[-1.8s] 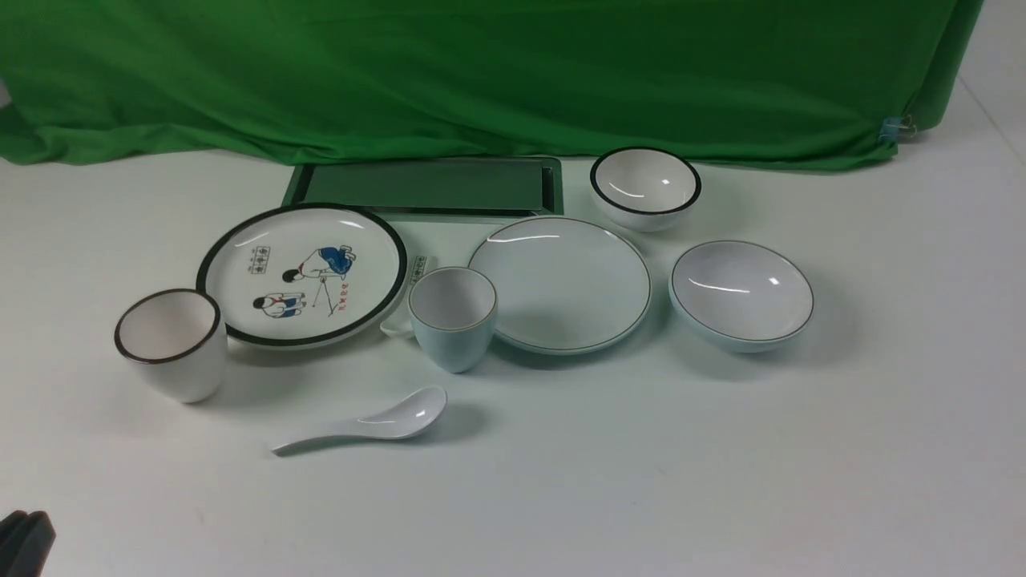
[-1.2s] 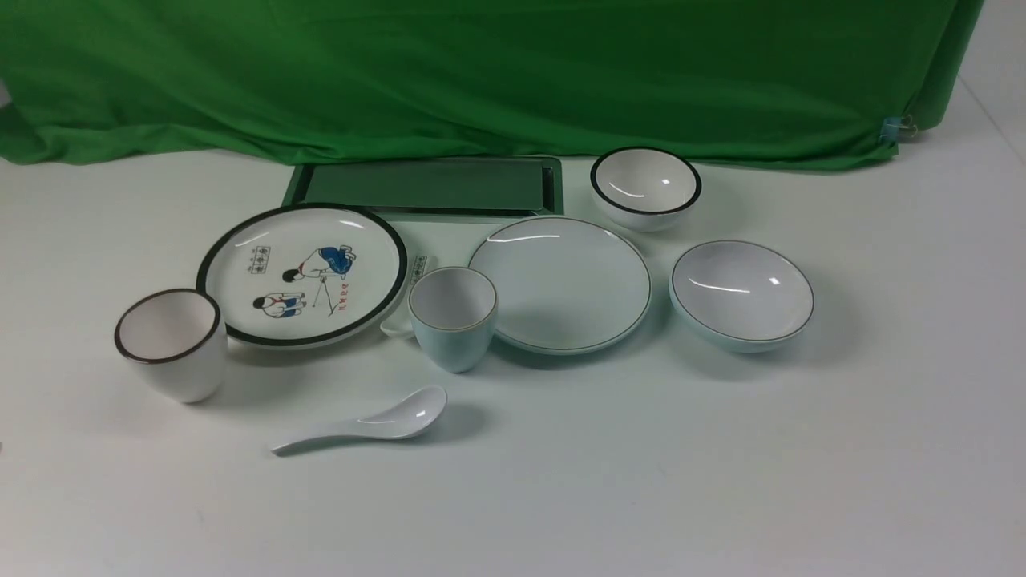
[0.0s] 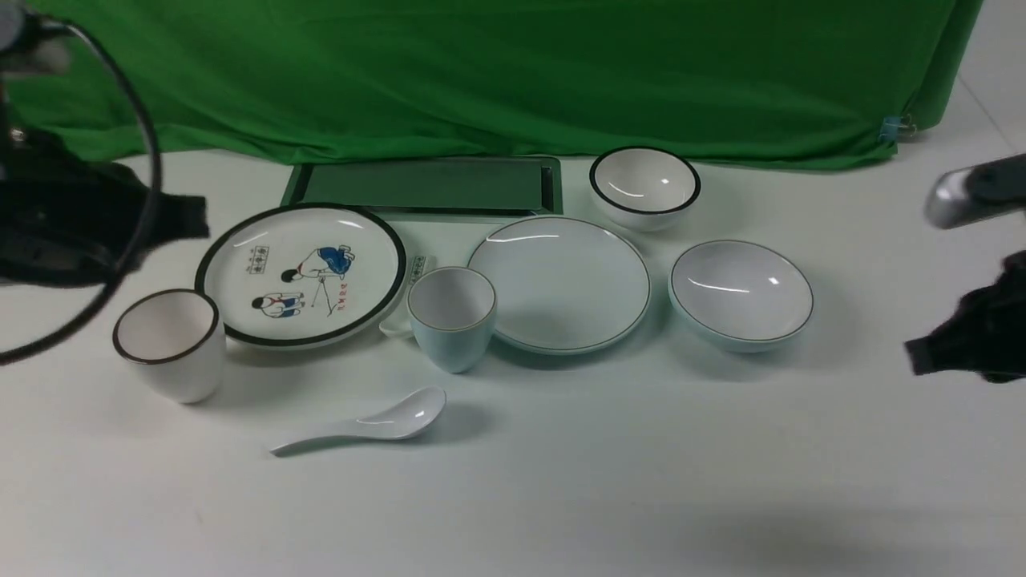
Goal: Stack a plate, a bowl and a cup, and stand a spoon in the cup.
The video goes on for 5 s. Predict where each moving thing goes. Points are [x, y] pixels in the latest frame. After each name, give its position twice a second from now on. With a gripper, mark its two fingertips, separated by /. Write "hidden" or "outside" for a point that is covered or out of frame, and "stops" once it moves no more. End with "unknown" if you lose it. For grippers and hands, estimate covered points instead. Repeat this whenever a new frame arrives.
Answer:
pale blue bowl: [741, 297] [741, 297] [734, 280] [566, 258] [561, 266] stops
pale blue cup: [452, 319] [452, 319] [452, 319] [452, 319] [452, 319] [487, 277] [530, 224] [574, 171] [568, 216] [563, 252] [563, 252]
robot's left gripper: [164, 215]/[169, 215] [298, 276]/[302, 278] [301, 276]/[306, 277] [332, 307]/[336, 308] [371, 261]/[406, 265] [397, 274]/[419, 282] [418, 298]/[421, 300] [546, 148]/[549, 150] [534, 230]/[538, 232] [508, 156]/[551, 174] [399, 364]/[402, 365]
robot's right gripper: [947, 344]/[949, 343] [772, 287]/[820, 276] [781, 269]/[789, 267] [616, 234]/[622, 232] [601, 245]/[636, 237] [739, 163]/[779, 145] [817, 351]/[857, 326] [804, 371]/[844, 347] [805, 373]/[845, 351] [808, 384]/[849, 362] [820, 381]/[839, 371]

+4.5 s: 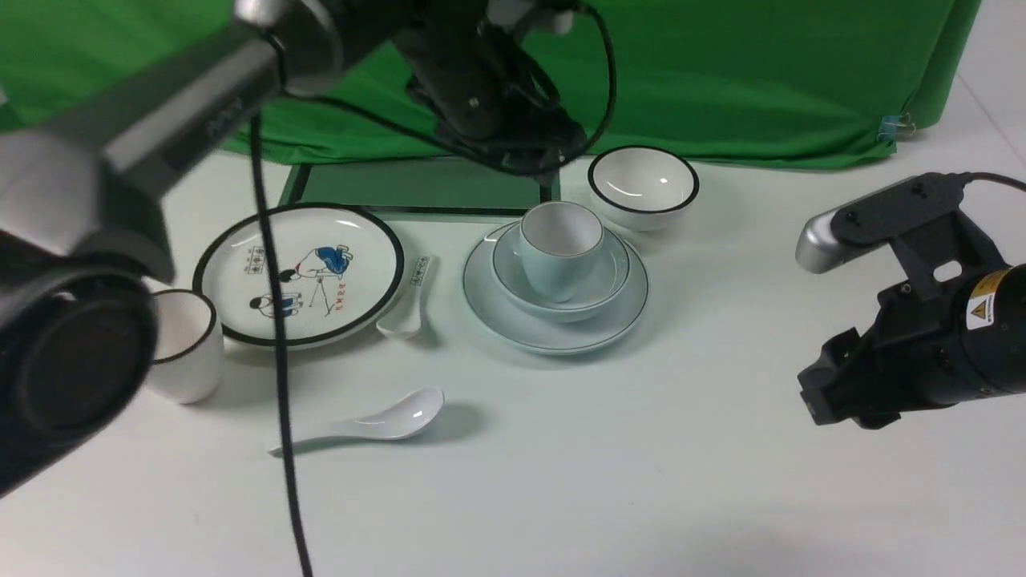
plain white ceramic spoon: [366, 422] [366, 422] [366, 422] [378, 395] [372, 399] [401, 318] [489, 99] hidden [572, 200] stops
robot's left gripper: [508, 156]/[551, 174] [399, 364]/[402, 365] [330, 468]/[330, 468] [328, 347]/[348, 348] [340, 375]/[398, 378] [374, 385]/[378, 385] [499, 69]/[503, 70] [607, 125]/[610, 128] [589, 79]/[621, 109] [259, 3]/[259, 3] [113, 243]/[114, 243]
robot's right gripper: [808, 384]/[849, 362] [820, 381]/[839, 371] [822, 372]/[832, 367] [819, 368]/[832, 361] [817, 368]/[831, 360] [816, 368]/[832, 360] [811, 358]/[829, 350] [810, 357]/[829, 348] [916, 381]/[928, 373] outside [968, 532]/[976, 527]

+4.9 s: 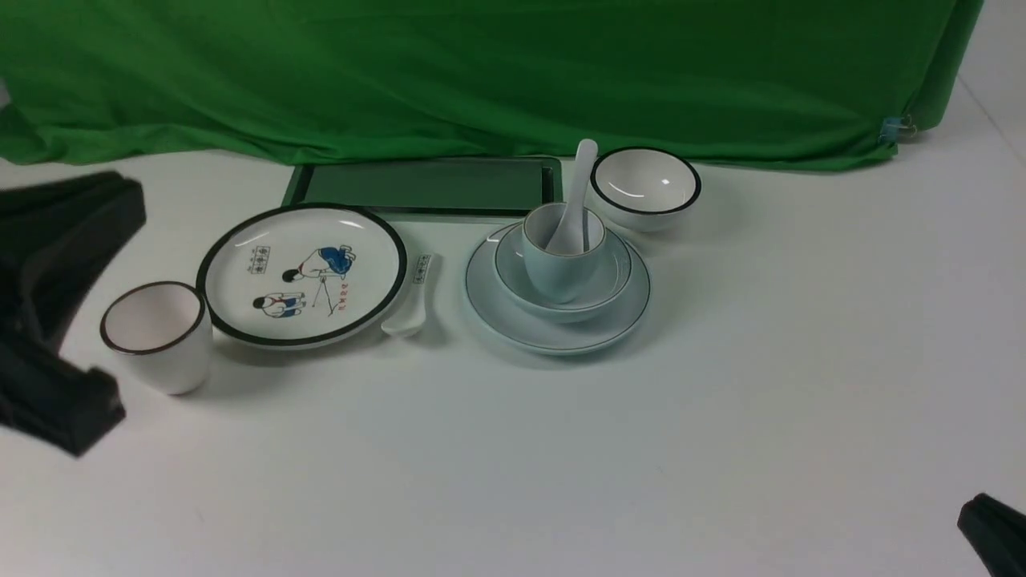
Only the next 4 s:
robot's left gripper: [126, 191]/[126, 192] [124, 337]/[125, 337] [19, 487]/[21, 487] [45, 541]/[47, 541] stops
robot's right gripper: [979, 506]/[985, 503] [964, 541]/[974, 535] [961, 544]/[976, 535] [959, 546]/[978, 535] [960, 545]/[985, 532] outside outside outside outside

